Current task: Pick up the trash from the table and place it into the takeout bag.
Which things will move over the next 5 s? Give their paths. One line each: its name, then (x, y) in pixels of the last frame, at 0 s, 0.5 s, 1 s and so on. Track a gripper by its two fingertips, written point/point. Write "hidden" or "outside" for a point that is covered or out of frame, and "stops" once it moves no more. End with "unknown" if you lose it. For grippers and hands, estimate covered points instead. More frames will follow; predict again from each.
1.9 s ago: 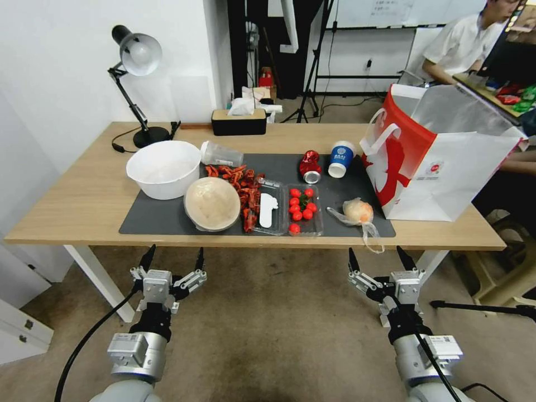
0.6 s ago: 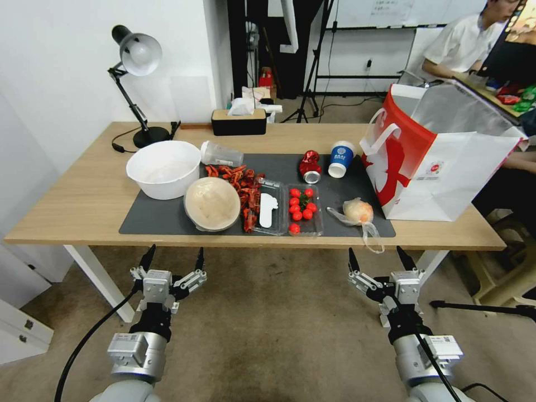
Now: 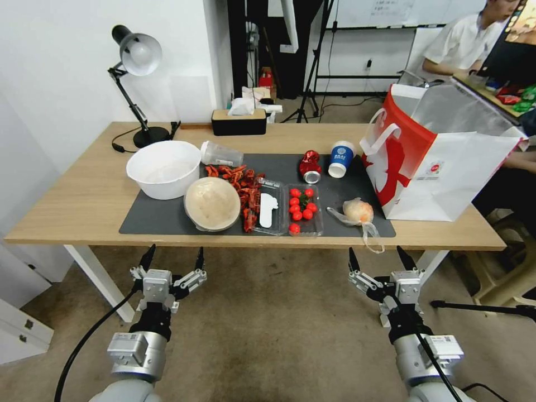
bun in clear plastic bag: (358, 214) (358, 214) (358, 214) (358, 214) (358, 214) (358, 214) (358, 214) (358, 214) (358, 212) (362, 210) (388, 179)
robot's left gripper: (157, 246)/(202, 248) (134, 211)/(181, 204) (148, 226)/(194, 222) (146, 230)/(191, 227) (148, 235)/(193, 232) (171, 241)/(213, 241) (170, 249)/(211, 248) (161, 255)/(202, 252) stops
robot's right gripper: (397, 246)/(351, 248) (425, 212)/(380, 214) (429, 222)/(387, 222) (427, 225)/(386, 225) (424, 226)/(382, 226) (417, 220)/(379, 219) (386, 203)/(352, 205) (374, 200)/(341, 202) (371, 209)/(344, 210) (364, 210)/(354, 210) (374, 183)/(370, 184)

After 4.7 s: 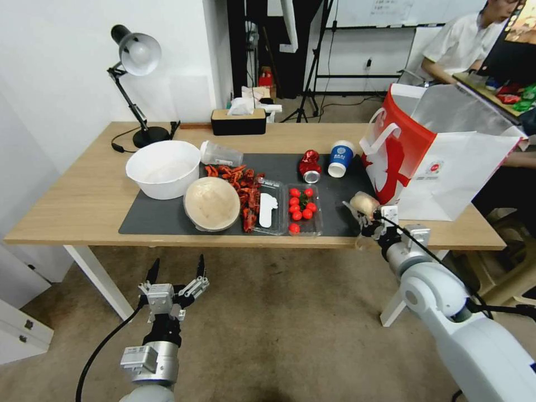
bun in clear plastic bag: (363, 209) (404, 159) (445, 109) (471, 89) hidden hidden hidden hidden hidden hidden hidden
robot's left gripper: (160, 259)/(202, 255) (160, 259)/(202, 256) (161, 262)/(202, 258) (164, 263)/(205, 260) (163, 261)/(205, 259) (161, 260)/(203, 258) (162, 262)/(204, 260) (168, 265)/(209, 263) stops
robot's right gripper: (365, 205)/(361, 205) (383, 156)/(379, 157) (443, 88)/(438, 88) (472, 90)/(459, 90) (492, 101)/(453, 100) (497, 88)/(450, 86) (448, 116)/(404, 120) (421, 209)/(380, 215) (402, 245)/(364, 247) (397, 251)/(360, 252) (391, 241)/(354, 243)

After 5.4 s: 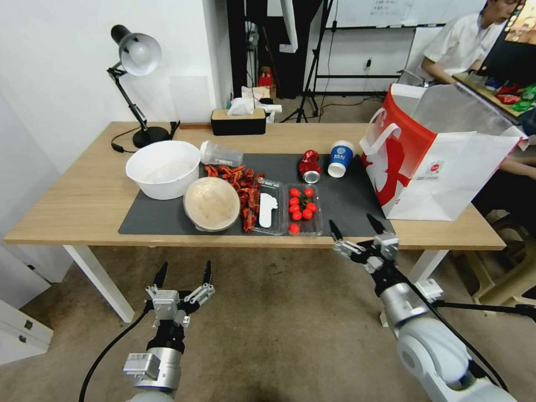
robot's right gripper: (363, 213)/(327, 220) (343, 193)/(309, 200) (340, 175)/(307, 176) (348, 161)/(314, 159) (355, 159)/(322, 155) (356, 158)/(325, 153) (355, 154)/(324, 149) (357, 156)/(328, 151) (355, 161)/(326, 156) (351, 167)/(328, 162) (347, 167)/(336, 164)

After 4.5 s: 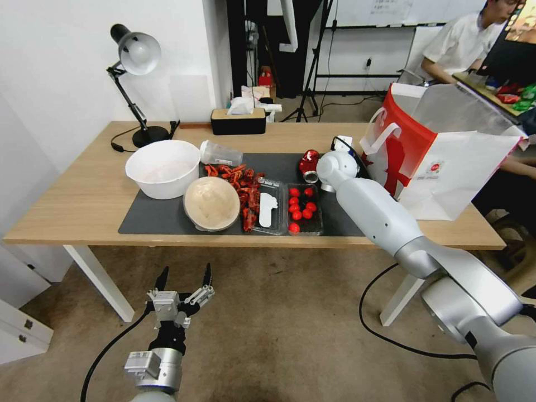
blue paper cup: hidden hidden hidden (336, 144) (363, 127) (391, 111) hidden hidden hidden hidden hidden
robot's left gripper: (170, 267)/(209, 264) (170, 265)/(209, 262) (170, 263)/(210, 261) (167, 264)/(207, 261) (166, 265)/(206, 261) (170, 266)/(210, 263) (178, 270)/(219, 267) stops
robot's right gripper: (351, 167)/(328, 162) (347, 167)/(336, 164) (349, 147)/(341, 146) (336, 155)/(327, 154) (341, 170)/(333, 169) (361, 154)/(352, 154) (460, 77)/(448, 76) (459, 89)/(439, 86) (469, 95)/(426, 91) (451, 92)/(406, 89) (416, 136)/(373, 142)

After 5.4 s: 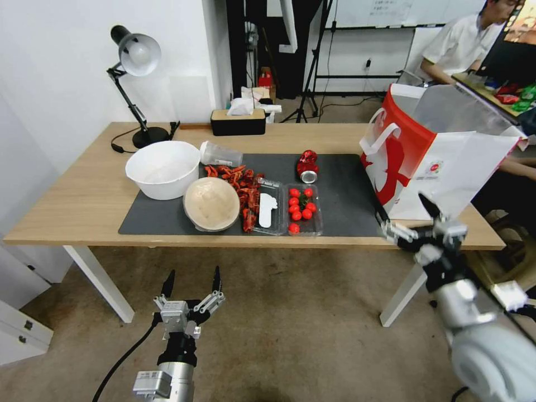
robot's left gripper: (176, 271)/(217, 267) (177, 271)/(218, 268) (178, 271)/(219, 269) (178, 270)/(218, 267) (176, 270)/(216, 267) (171, 271)/(212, 267) (165, 271)/(206, 266) (160, 272)/(201, 267) stops
robot's right gripper: (420, 195)/(377, 200) (418, 241)/(378, 243) (407, 254)/(369, 255) (404, 252)/(365, 253) (371, 225)/(333, 230) (347, 191)/(311, 199) (336, 168)/(301, 176) (318, 154)/(285, 161) (316, 154)/(285, 157) (323, 155)/(293, 157) (322, 163)/(293, 163)

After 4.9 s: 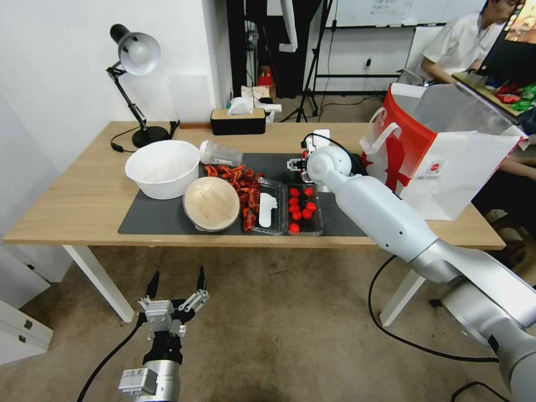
crushed red can: (307, 167) (307, 167) (307, 167) (308, 164) (309, 159) (337, 115) (399, 66) (437, 75) (460, 80) hidden hidden
robot's right gripper: (322, 162)/(292, 162) (322, 170)/(293, 169) (317, 174)/(295, 173) (317, 174)/(299, 173) (318, 161)/(299, 161) (327, 134)/(305, 138) (422, 71)/(392, 74) (468, 82)/(436, 82) (474, 97)/(429, 97) (479, 103)/(429, 103) (477, 102)/(427, 102)

